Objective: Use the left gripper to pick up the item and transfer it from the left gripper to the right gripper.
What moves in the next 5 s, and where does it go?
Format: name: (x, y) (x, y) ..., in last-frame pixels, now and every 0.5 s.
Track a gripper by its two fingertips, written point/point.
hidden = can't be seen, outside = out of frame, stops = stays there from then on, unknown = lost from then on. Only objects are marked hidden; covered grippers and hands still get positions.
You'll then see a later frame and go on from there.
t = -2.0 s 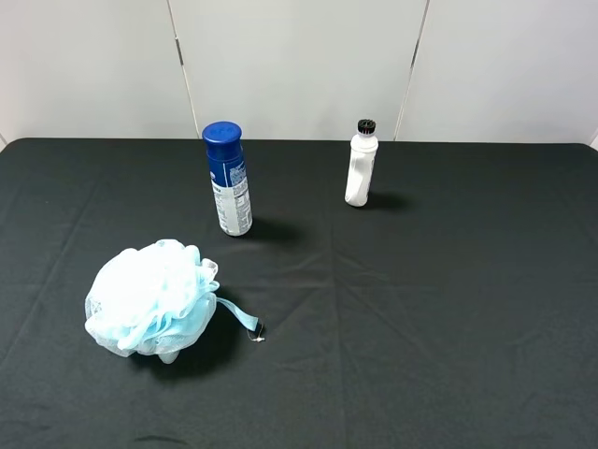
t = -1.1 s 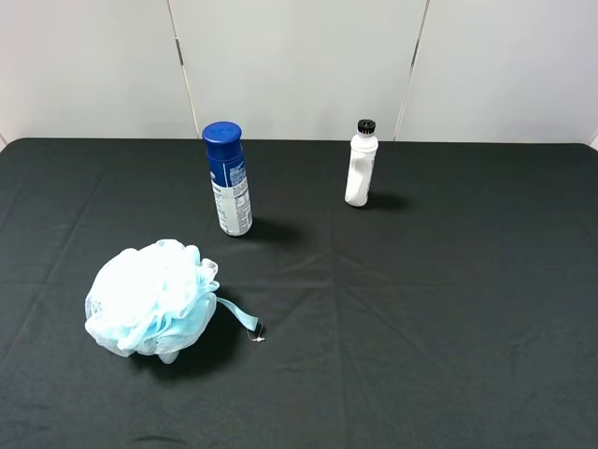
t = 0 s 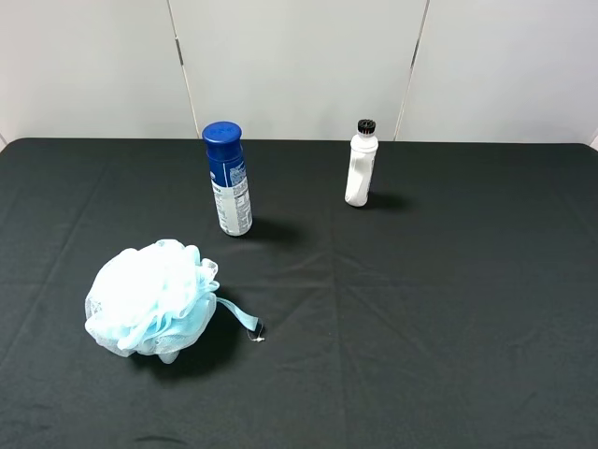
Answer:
light blue bath sponge: (153, 299) (153, 299) (153, 299) (153, 299) (155, 300) (159, 301) (162, 302) (164, 301) (160, 289) (150, 264) (153, 243)
left gripper: outside outside outside outside (169, 312)/(113, 280) (188, 324)/(126, 289) (197, 332)/(140, 298) (185, 331)/(156, 310) (170, 321)/(154, 306) (155, 303)/(142, 288) (157, 290)/(146, 272)

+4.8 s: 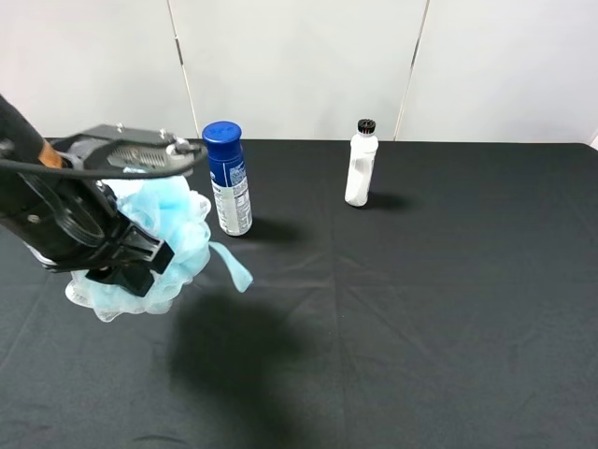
light blue bath sponge: (143, 245) (174, 239) (243, 226) (299, 210) (314, 204) (317, 201) (329, 180) (355, 130) (370, 123) (382, 127) (389, 125)
left gripper: (148, 290)/(136, 274) (177, 291)/(167, 269) (245, 278)/(237, 253) (297, 262)/(293, 235) (310, 260)/(306, 232) (308, 260)/(306, 229) (316, 243)/(317, 209) (352, 201)/(347, 166) (369, 197)/(363, 161) (381, 203)/(376, 166) (399, 223)/(384, 159)
right gripper: outside outside outside outside (576, 264)/(586, 285) (470, 221)/(512, 248) (400, 177)/(440, 208) (370, 139)/(393, 183) (362, 128)/(379, 165) (360, 124)/(374, 150) (362, 116)/(372, 138)

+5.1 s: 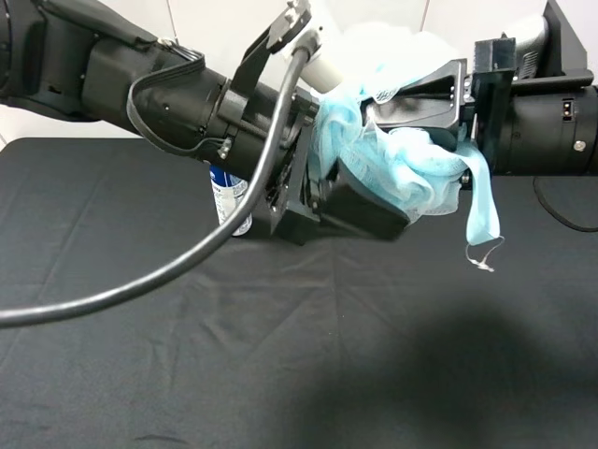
light blue bath sponge: (390, 123) (389, 119) (384, 125) (380, 130) (379, 130) (379, 130) (379, 130) (379, 135) stops
left gripper: (404, 230)/(386, 154) (404, 238)/(380, 154) (357, 206)/(328, 138) (297, 180)/(268, 126) (242, 186)/(214, 130) (155, 178)/(112, 112) (50, 233)/(8, 168) outside outside outside outside
right gripper: (363, 114)/(372, 136) (364, 107)/(372, 130) (359, 116)/(370, 135) (356, 123)/(368, 139) (356, 123)/(368, 139) (356, 123)/(368, 139) (356, 123)/(368, 139) (355, 129)/(367, 145) stops

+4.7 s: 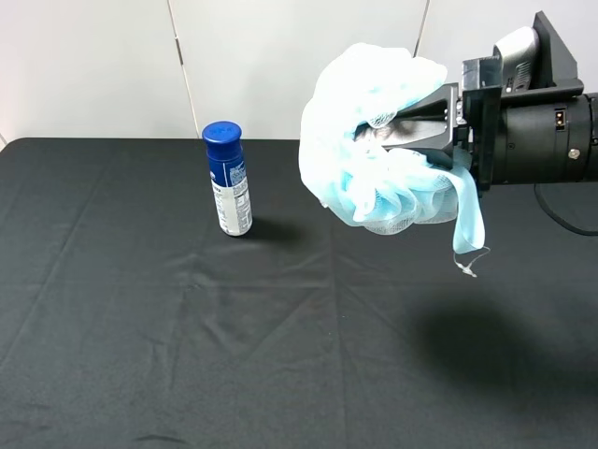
light blue bath sponge: (379, 139) (379, 139) (379, 140) (379, 142) (389, 155) (410, 179) (468, 209) (478, 214) (477, 229) (466, 248) (459, 250)
right gripper: (355, 133)/(367, 149) (355, 133)/(367, 149) (355, 134)/(367, 150) (355, 136)/(367, 151) (364, 152)/(375, 160) (386, 182)/(393, 176) (443, 225)/(446, 211) (456, 233)/(456, 218) (457, 248)/(456, 231) (444, 263)/(447, 241) (432, 259)/(444, 227)

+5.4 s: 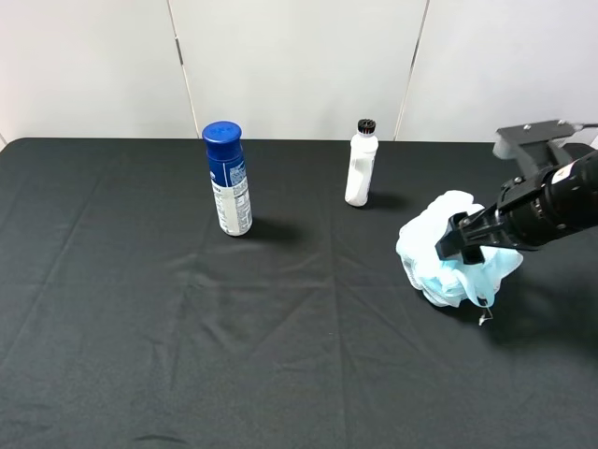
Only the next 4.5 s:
right gripper: (437, 252)/(451, 219) (464, 221)/(471, 198) (492, 191)/(491, 177) outside outside outside outside outside outside outside

